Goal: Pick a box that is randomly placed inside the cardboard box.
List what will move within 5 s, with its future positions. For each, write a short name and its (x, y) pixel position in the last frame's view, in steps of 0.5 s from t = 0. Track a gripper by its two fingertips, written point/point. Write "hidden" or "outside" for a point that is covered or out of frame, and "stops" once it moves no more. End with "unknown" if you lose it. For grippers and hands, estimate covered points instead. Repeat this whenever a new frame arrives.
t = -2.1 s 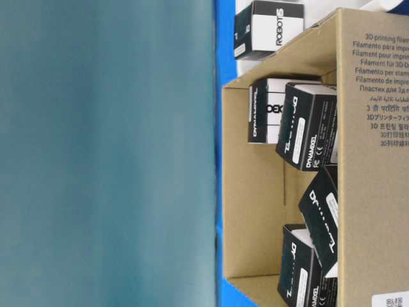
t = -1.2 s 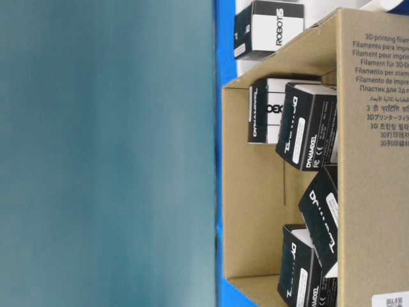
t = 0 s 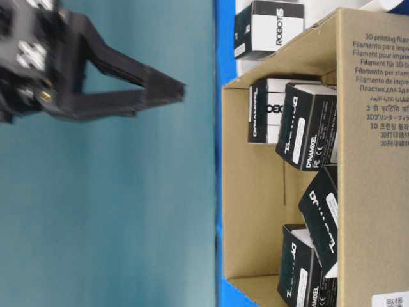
black and white Dynamixel box: (312, 127) (312, 127) (312, 127) (312, 127) (312, 127) (312, 127) (312, 123) (214, 137) (147, 29) (184, 7) (244, 6)
black robot gripper: (184, 91)/(180, 94) (218, 126)/(208, 113) (233, 150)/(218, 117) (259, 157)/(238, 124) (303, 145)/(271, 116) (345, 136)/(303, 114) (344, 137)/(305, 115) (219, 151)/(205, 123) (162, 24)/(153, 19) (197, 1)/(186, 2) (252, 0)/(238, 3)

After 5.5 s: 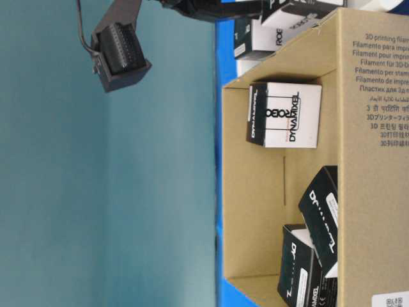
black and white Dynamixel box: (302, 4) (306, 9) stops
black robot gripper: (305, 0)/(289, 5) (313, 0)/(294, 15) (316, 0)/(298, 19) (178, 35)/(167, 41) (68, 63)/(61, 59) outside outside outside outside outside outside

